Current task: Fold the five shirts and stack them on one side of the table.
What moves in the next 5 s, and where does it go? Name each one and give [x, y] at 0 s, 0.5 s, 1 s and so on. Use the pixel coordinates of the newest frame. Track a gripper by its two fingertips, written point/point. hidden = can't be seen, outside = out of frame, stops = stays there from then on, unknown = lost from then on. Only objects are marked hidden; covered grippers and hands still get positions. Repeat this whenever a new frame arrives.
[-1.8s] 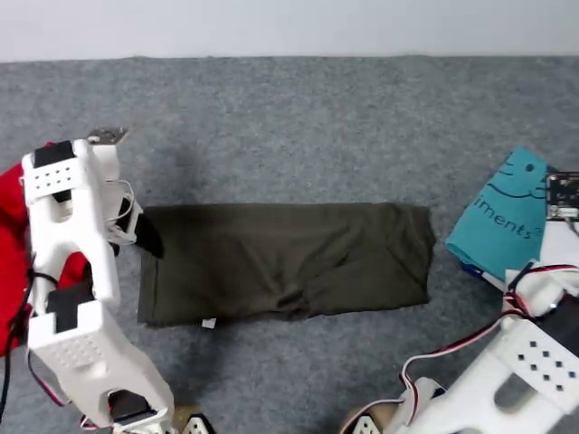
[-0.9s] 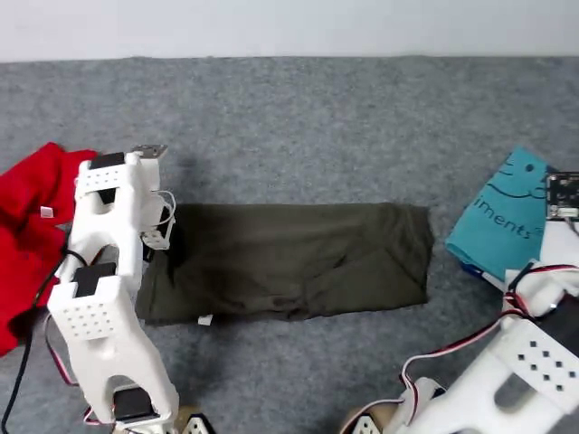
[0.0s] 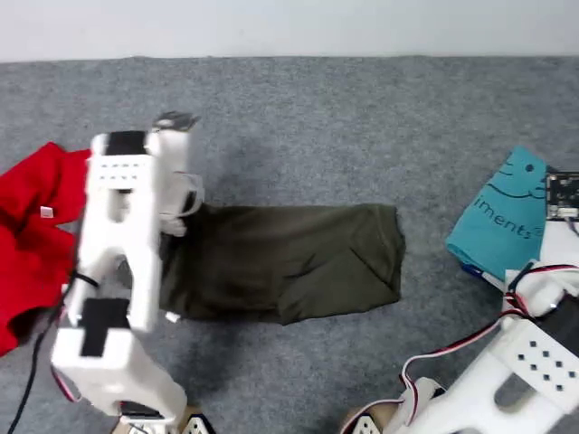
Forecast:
olive green shirt: [271, 261] [312, 259] [322, 257] [324, 260] [324, 262] [324, 262] [330, 265] stops
left gripper: [159, 237]/[166, 237] [291, 218]/[298, 222] [321, 214]/[328, 219] [332, 208]/[350, 220] [269, 238]/[291, 249] [286, 278]/[304, 289] [374, 288]/[376, 297] [346, 244]/[364, 268] [205, 231]/[233, 248] [135, 240]/[166, 249] [132, 239]/[164, 248]
right gripper: [534, 294]/[563, 297] [528, 298]/[557, 301] [531, 296]/[560, 299] [532, 296]/[561, 298] [532, 296]/[561, 298] [532, 296]/[561, 298] [532, 296]/[561, 298] [514, 289]/[544, 288] [391, 262]/[421, 252] [388, 281]/[414, 266] [404, 278]/[430, 260]

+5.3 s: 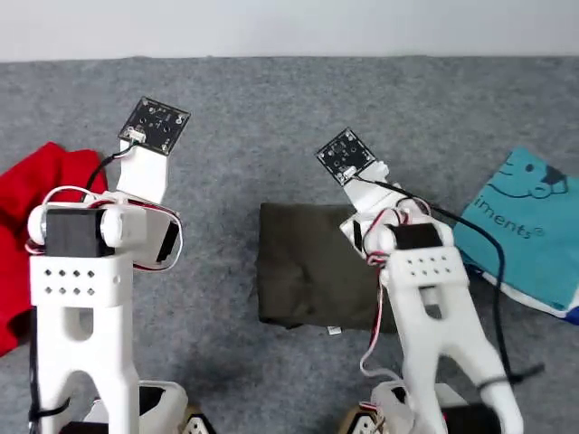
olive green shirt: [331, 266] [334, 264] [336, 263] [336, 263] [334, 262] [334, 249] [342, 204] [343, 197] [343, 197] [344, 193] [337, 194]
left gripper: [132, 240]/[164, 249] [132, 240]/[164, 249] [132, 240]/[164, 249] [134, 245]/[165, 254] [135, 249]/[167, 258] [136, 250]/[167, 259] [136, 250]/[167, 259] [136, 250]/[167, 259] [136, 250]/[167, 259] [131, 258]/[163, 267] [128, 276]/[159, 285]
right gripper: [375, 253]/[402, 236] [386, 235]/[413, 224] [377, 216]/[407, 207] [367, 232]/[398, 228] [369, 247]/[390, 246] [371, 231]/[379, 228] [367, 166]/[379, 160] [358, 156]/[390, 148] [349, 174]/[382, 183] [355, 188]/[364, 191] [359, 188]/[367, 189]

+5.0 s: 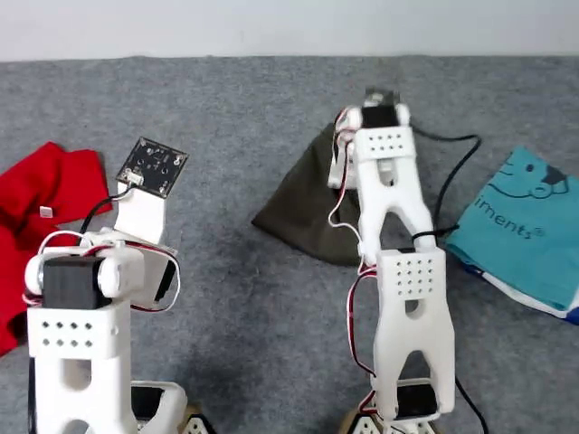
olive green shirt: [337, 194] [403, 196] [469, 198] [511, 204] [517, 217] [521, 225] stops
left gripper: [128, 276]/[159, 285] [128, 276]/[159, 285] [128, 276]/[159, 285] [128, 276]/[159, 285] [128, 276]/[159, 285] [128, 276]/[159, 285] [128, 276]/[159, 285] [126, 275]/[158, 284] [98, 271]/[132, 276] [51, 271]/[92, 271] [52, 249]/[97, 250]
right gripper: [359, 188]/[367, 189] [426, 187]/[434, 188] [492, 186]/[500, 187] [534, 190]/[542, 190] [538, 200]/[546, 200] [535, 205]/[546, 204] [521, 202]/[538, 200] [510, 195]/[534, 192] [495, 204]/[525, 200] [471, 263]/[500, 262] [465, 282]/[496, 280]

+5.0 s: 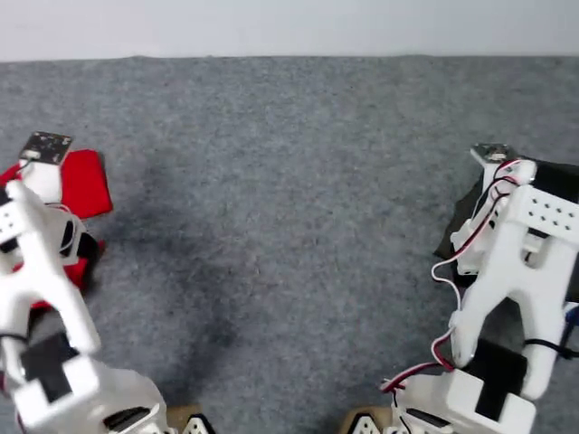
red shirt: [38, 237] [38, 237] [38, 237] [67, 232] [116, 225] [195, 222] [243, 229] [229, 259] [224, 263] [224, 263] [223, 257]
left gripper: [52, 249]/[97, 250] [60, 246]/[102, 243] [82, 238]/[101, 237] [125, 214]/[134, 214] [181, 178]/[189, 181] [251, 161]/[258, 166] [168, 175]/[176, 180] [115, 216]/[122, 220] [105, 250]/[112, 253] [105, 250]/[112, 253] [102, 243]/[110, 245]
right gripper: [465, 282]/[496, 280] [465, 282]/[496, 280] [465, 282]/[496, 280] [470, 284]/[501, 284] [479, 288]/[509, 291] [487, 290]/[516, 297] [453, 276]/[482, 273] [367, 258]/[394, 244] [312, 275]/[332, 250] [293, 265]/[310, 244] [302, 245]/[308, 239]

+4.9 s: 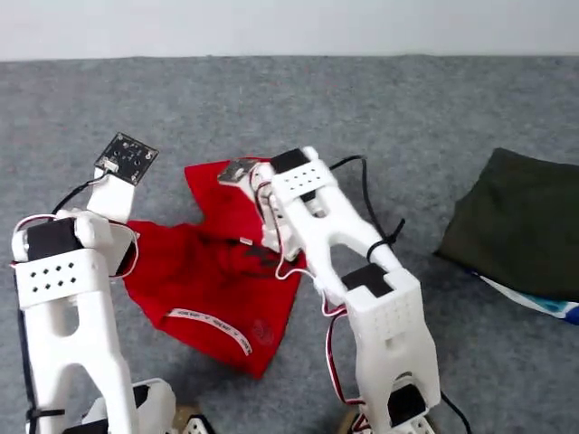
red shirt: [224, 263] [216, 233] [207, 202] [231, 176] [267, 165] [268, 196] [271, 216] [275, 236] [275, 220] [274, 231] [273, 253]
left gripper: [105, 250]/[112, 253] [92, 211]/[100, 213] [79, 171]/[87, 173] [48, 90]/[58, 90] [11, 36]/[20, 36] [13, 164]/[16, 170] [80, 118]/[85, 122] [146, 71]/[153, 75] [162, 41]/[169, 45] [161, 100]/[168, 105] [160, 198]/[167, 202]
right gripper: [297, 257]/[303, 250] [321, 200]/[327, 193] [345, 142]/[351, 135] [425, 92]/[432, 84] [530, 74]/[538, 66] [557, 146]/[564, 141] [490, 141]/[496, 136] [422, 137]/[428, 130] [408, 118]/[413, 111] [410, 157]/[416, 150] [413, 213]/[418, 207]

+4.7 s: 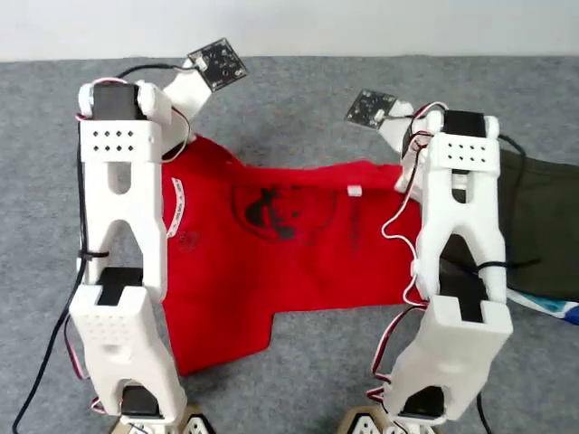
red shirt: [273, 246] [272, 258] [271, 266] [271, 267] [271, 268] [273, 272] [273, 273] [273, 273] [275, 270] [280, 262] [283, 259]
left gripper: [159, 146]/[166, 151] [160, 232]/[167, 236] [160, 287]/[167, 290] [161, 304]/[168, 307] [162, 323]/[170, 325] [154, 327]/[177, 338] [151, 284]/[181, 298] [152, 256]/[182, 269] stops
right gripper: [413, 189]/[418, 183] [413, 230]/[418, 223] [412, 269]/[417, 263] [415, 291]/[420, 285] [415, 298]/[421, 292] [416, 293]/[430, 274] [398, 266]/[421, 245] [381, 244]/[407, 227] [390, 219]/[398, 214] [392, 189]/[400, 186] [407, 182]/[415, 178]

